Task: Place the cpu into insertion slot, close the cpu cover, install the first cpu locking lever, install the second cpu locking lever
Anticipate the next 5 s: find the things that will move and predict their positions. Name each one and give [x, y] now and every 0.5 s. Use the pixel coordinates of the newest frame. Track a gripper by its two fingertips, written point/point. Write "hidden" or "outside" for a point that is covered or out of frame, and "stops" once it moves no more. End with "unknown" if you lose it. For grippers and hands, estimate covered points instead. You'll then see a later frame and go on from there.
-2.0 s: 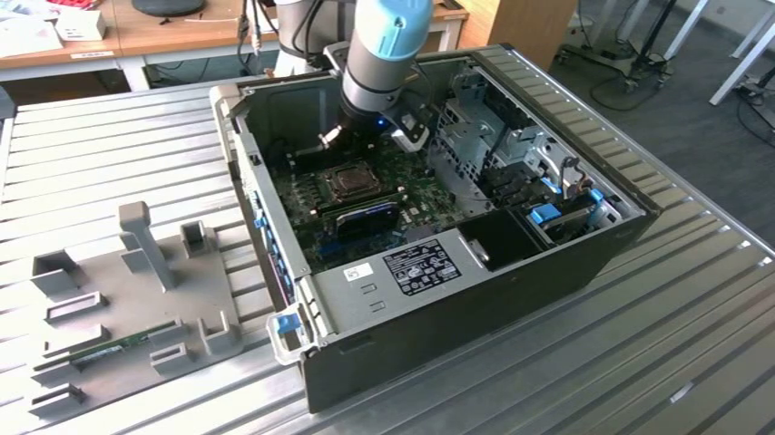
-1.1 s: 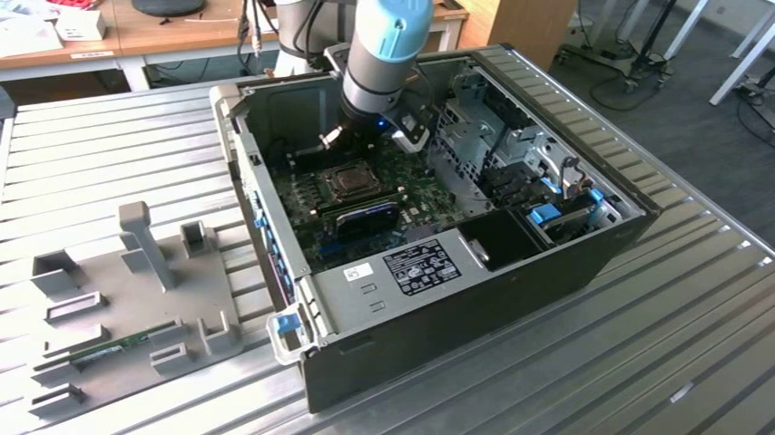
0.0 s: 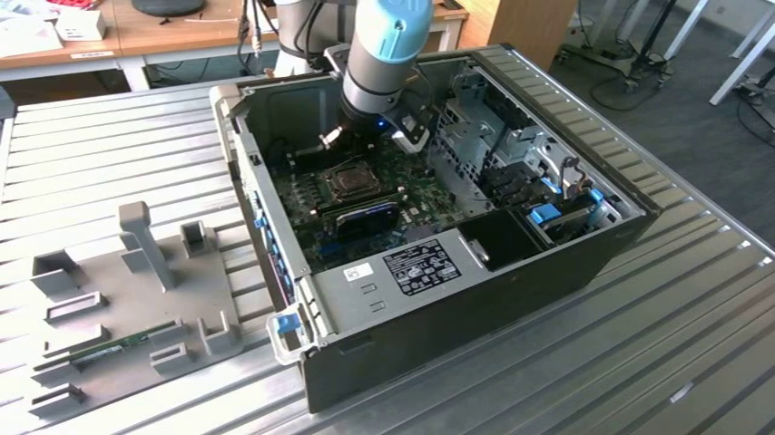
gripper: [352, 155]/[352, 155] [352, 153]/[352, 153] [352, 149]/[352, 149] [352, 147]/[352, 147] [352, 147]/[352, 147] [352, 145]/[352, 145] [352, 145]/[352, 145] [351, 143]/[351, 143] [350, 140]/[350, 140] [348, 139]/[348, 139] [348, 134]/[348, 134]

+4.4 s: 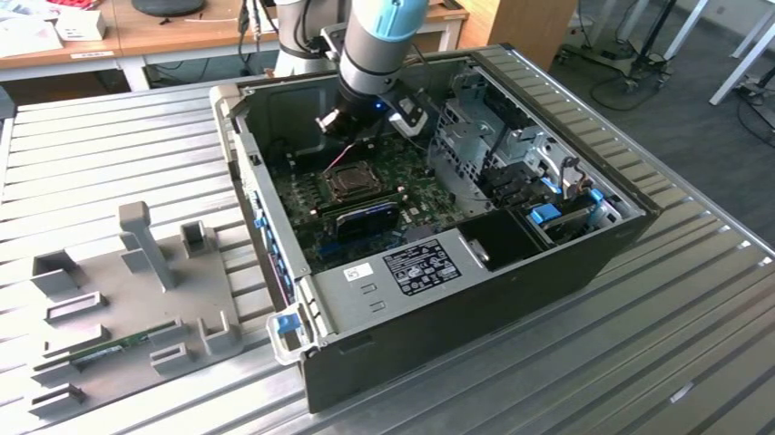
gripper: [349, 139]/[349, 139] [348, 135]/[348, 135] [348, 132]/[348, 132] [348, 134]/[348, 134] [348, 137]/[348, 137] [345, 140]/[345, 140] [343, 142]/[343, 142] [343, 146]/[343, 146] [343, 150]/[342, 150] stops

